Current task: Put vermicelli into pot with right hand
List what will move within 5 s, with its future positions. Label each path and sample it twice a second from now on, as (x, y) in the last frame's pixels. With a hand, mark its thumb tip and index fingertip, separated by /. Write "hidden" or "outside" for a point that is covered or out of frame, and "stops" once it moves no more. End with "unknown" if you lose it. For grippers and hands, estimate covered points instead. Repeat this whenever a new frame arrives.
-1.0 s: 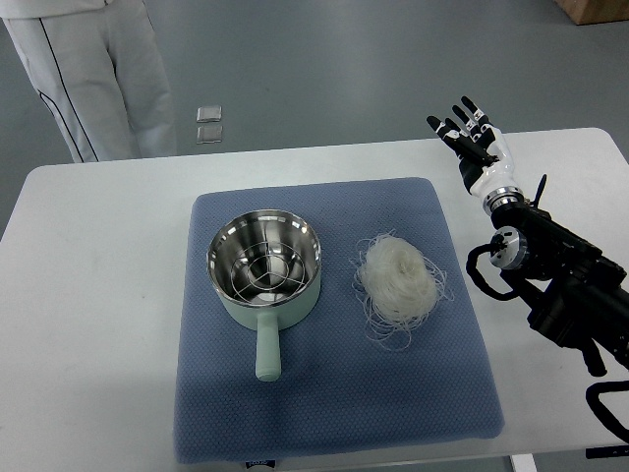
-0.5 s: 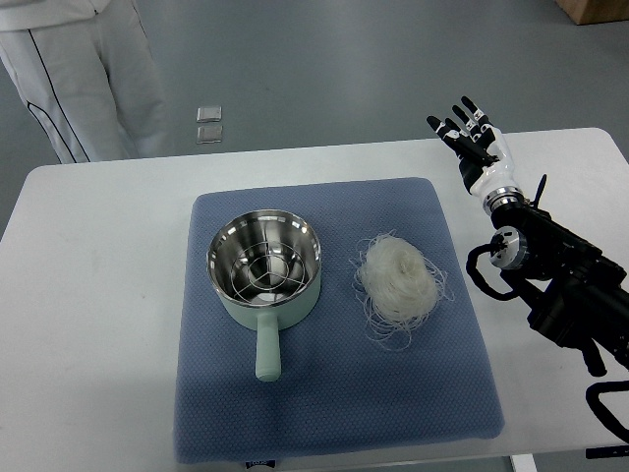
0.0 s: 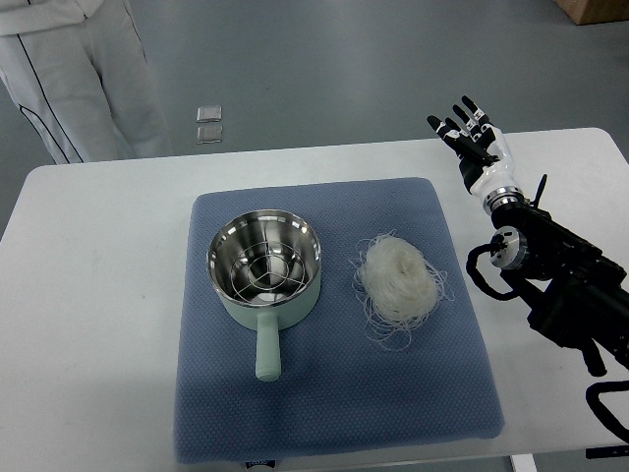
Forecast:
white vermicelli bundle: (398, 282) (398, 282) (398, 282) (398, 282) (398, 282) (398, 282) (398, 282) (401, 285) (403, 288) (405, 284) (408, 252)
white and black robot hand: (429, 119)/(464, 98) (429, 117)/(465, 96) (417, 123)/(449, 79) (420, 182)/(411, 113) (422, 227)/(389, 162) (422, 265)/(372, 211) (422, 302)/(356, 261) (418, 298)/(368, 266) (415, 294)/(380, 271) (410, 282)/(389, 267) (404, 241)/(386, 225)

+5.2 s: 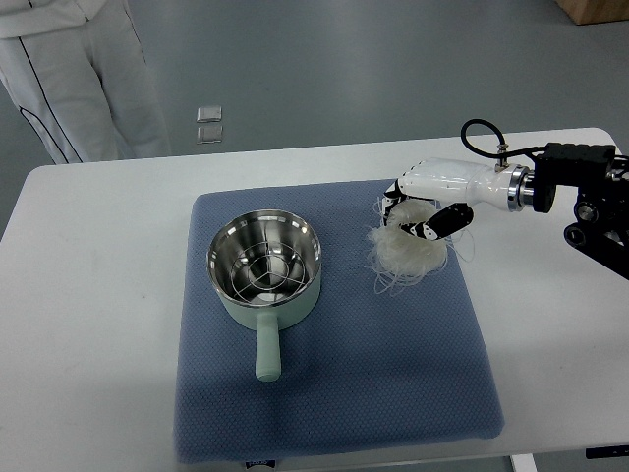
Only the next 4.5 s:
white vermicelli bundle: (409, 242) (387, 177) (322, 173) (293, 212) (270, 248) (271, 251) (272, 264) stops
white and black robot hand: (402, 227)/(385, 211) (379, 160)/(362, 146) (312, 156)/(293, 144) (281, 194)/(263, 181) (257, 229)/(239, 217) (264, 231)/(238, 215) (274, 239)/(217, 188) (282, 181)/(253, 104) (363, 136)/(377, 74) (402, 132)/(428, 91)

